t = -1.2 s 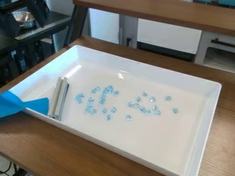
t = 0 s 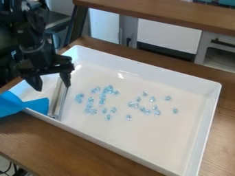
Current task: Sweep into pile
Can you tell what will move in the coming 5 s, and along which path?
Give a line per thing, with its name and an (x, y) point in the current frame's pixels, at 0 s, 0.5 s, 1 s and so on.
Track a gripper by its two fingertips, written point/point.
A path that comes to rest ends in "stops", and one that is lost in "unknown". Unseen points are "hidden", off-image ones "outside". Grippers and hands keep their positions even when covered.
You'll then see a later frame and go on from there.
silver metal bar: (59, 98) (59, 98) (59, 98) (61, 100) (70, 103) (92, 103) (116, 102) (143, 102) (171, 103) (181, 94) (141, 66)
small blue beads: (117, 102) (117, 102) (117, 102) (118, 102) (119, 102) (125, 102) (137, 101) (157, 100) (179, 100) (191, 100) (191, 100)
black robot gripper: (39, 91)/(68, 87) (38, 96)/(66, 93) (39, 101)/(68, 100) (49, 103)/(69, 102) (63, 106)/(78, 105) (85, 107)/(99, 106) (109, 106)/(123, 104) (138, 106)/(152, 103) (166, 106)/(181, 103) (177, 98)/(192, 95) (138, 71)/(152, 68)

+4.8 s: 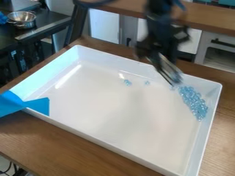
silver metal bar: (162, 65) (111, 67) (89, 78) (106, 82) (128, 87) (151, 95) (175, 103) (152, 89) (98, 61) (60, 85) (55, 98)
small blue beads: (191, 100) (191, 100) (191, 100) (191, 100) (192, 101) (194, 101) (196, 102) stops
black robot gripper: (159, 71)/(173, 67) (107, 72)/(120, 70) (84, 83)/(98, 82) (100, 86)/(113, 85) (122, 90)/(135, 90) (145, 99)/(159, 99) (168, 107)/(183, 107) (146, 95)/(161, 94) (94, 68)/(108, 66) (52, 89)/(67, 89) (33, 98)/(59, 96)

